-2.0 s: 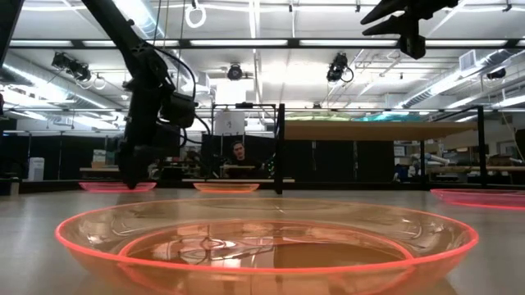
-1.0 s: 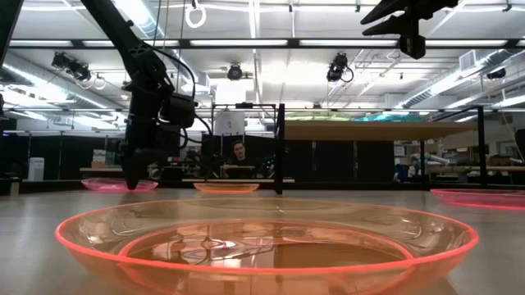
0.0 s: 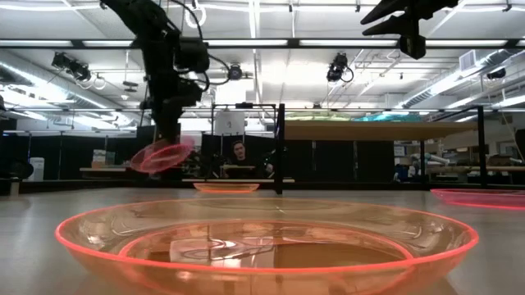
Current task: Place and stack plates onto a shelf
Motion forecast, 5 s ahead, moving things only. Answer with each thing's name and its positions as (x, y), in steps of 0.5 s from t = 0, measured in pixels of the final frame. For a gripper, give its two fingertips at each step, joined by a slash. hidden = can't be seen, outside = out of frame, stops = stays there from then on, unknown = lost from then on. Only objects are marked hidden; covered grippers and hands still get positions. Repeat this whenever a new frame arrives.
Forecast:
pink translucent plate: (162, 156) (204, 112) (241, 74) (279, 55) (305, 75) (314, 95) (314, 97) (319, 102) (317, 112) (317, 116) (317, 116)
robot's left gripper: (173, 142)/(173, 142) (211, 93)/(211, 93) (242, 60)/(242, 60) (273, 37)/(273, 37) (301, 71)/(301, 71) (305, 95)/(305, 95) (304, 96)/(304, 96) (303, 96)/(304, 97) (298, 94)/(300, 97) (301, 91)/(304, 94) (290, 61)/(293, 62)
robot's right gripper: (361, 25)/(362, 35) (361, 25)/(363, 35) (361, 25)/(362, 35) (360, 25)/(362, 34) (358, 19)/(359, 29) (357, 19)/(359, 28) (358, 19)/(359, 28) (358, 19)/(359, 28) (358, 19)/(359, 28) (358, 19)/(359, 28) (359, 13)/(360, 24)

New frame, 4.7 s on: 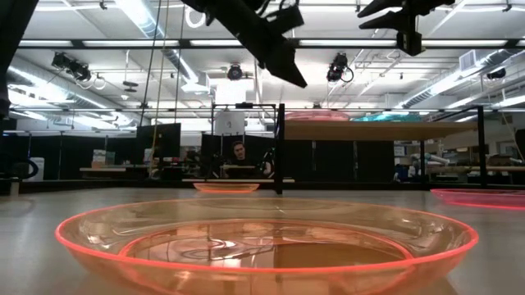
robot's left gripper: (301, 81)/(304, 84) (277, 58)/(279, 57) (260, 59)/(260, 55) (262, 53)/(262, 48) stops
robot's right gripper: (358, 18)/(359, 28) (366, 3)/(365, 15) outside (419, 43)/(417, 53) (460, 98)/(462, 102) (483, 136)/(485, 138) (479, 158)/(481, 158) (476, 163)/(480, 163) (459, 177)/(461, 176) (471, 193)/(471, 191) (481, 201)/(479, 200)

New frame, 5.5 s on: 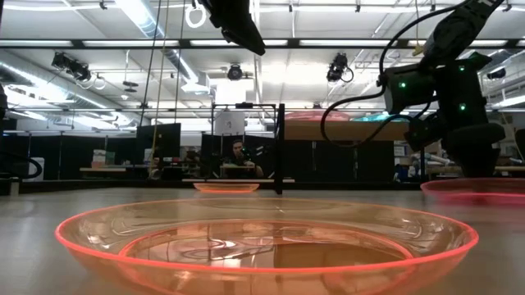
pink translucent plate: (482, 191) (481, 193) (466, 166) (430, 120) (398, 95) (387, 97) (379, 98) (380, 101) stops
robot's right gripper: (482, 201)/(481, 200) (486, 193)/(486, 193) (459, 150)/(459, 150) (425, 95)/(425, 95) (396, 77)/(396, 77) (404, 86)/(404, 86) (397, 88)/(397, 88) (398, 94)/(398, 94) stops

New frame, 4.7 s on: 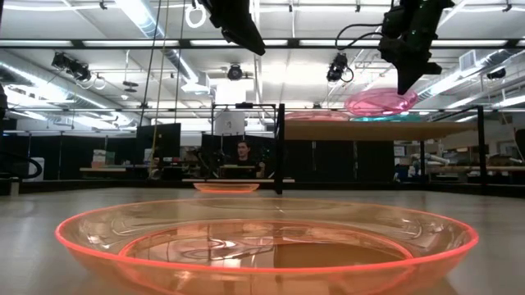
pink translucent plate: (381, 102) (383, 104) (387, 109) (389, 117) stops
robot's left gripper: (262, 54)/(262, 49) (262, 54)/(262, 49) (262, 54)/(262, 49) (262, 54)/(262, 49) (250, 73)/(252, 70) (209, 100)/(214, 98) (181, 127)/(189, 125) (185, 154)/(193, 150) (186, 165)/(195, 160) (191, 185)/(200, 181) (193, 184)/(203, 179)

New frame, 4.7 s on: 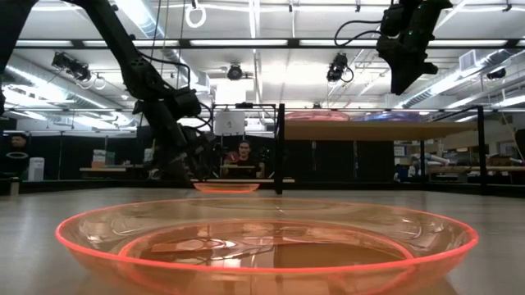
orange translucent plate: (226, 188) (226, 188) (229, 188) (229, 188) (229, 188) (229, 188) (229, 186) (232, 179) (232, 159) (225, 130) (212, 99)
robot's left gripper: (192, 184)/(201, 180) (193, 185)/(203, 180) (193, 187)/(204, 181) (192, 188)/(202, 183) (194, 186)/(205, 181) (194, 191)/(205, 186) (197, 190)/(198, 190) (202, 180)/(202, 180) (206, 156)/(206, 156) (194, 128)/(194, 128) (181, 99)/(181, 99)
robot's right gripper: (392, 93)/(397, 95) (392, 93)/(397, 95) (392, 93)/(397, 95) (392, 93)/(397, 95) (392, 93)/(397, 95) (392, 93)/(396, 95) (392, 93)/(396, 95) (392, 93)/(397, 95) (392, 93)/(397, 95) (388, 91)/(392, 93) (349, 69)/(352, 75)

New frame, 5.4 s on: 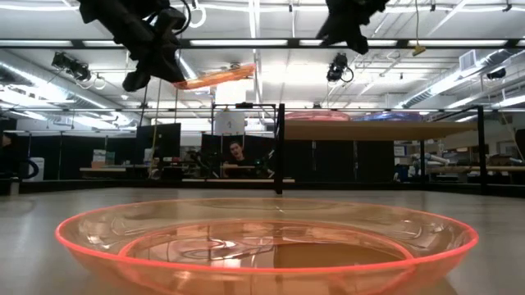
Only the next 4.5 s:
orange translucent plate: (215, 78) (219, 67) (223, 56) (222, 45) (222, 41) (225, 39) (226, 39) (228, 39) (231, 39) (234, 39)
robot's left gripper: (185, 86)/(186, 85) (193, 75)/(193, 74) (195, 69)/(195, 68) (192, 64)/(193, 64) (194, 62)/(194, 61) (195, 60)/(196, 60) (195, 60)/(195, 60) (198, 58)/(198, 57) (202, 54)/(202, 53) (202, 53)/(202, 52)
robot's right gripper: (317, 38)/(320, 46) (296, 6)/(299, 16) (249, 12)/(252, 23) (249, 5)/(252, 16) (256, 17)/(259, 27) (256, 11)/(259, 22) (263, 21)/(266, 31) (268, 21)/(271, 31) (270, 24)/(272, 30) (272, 28)/(272, 29)

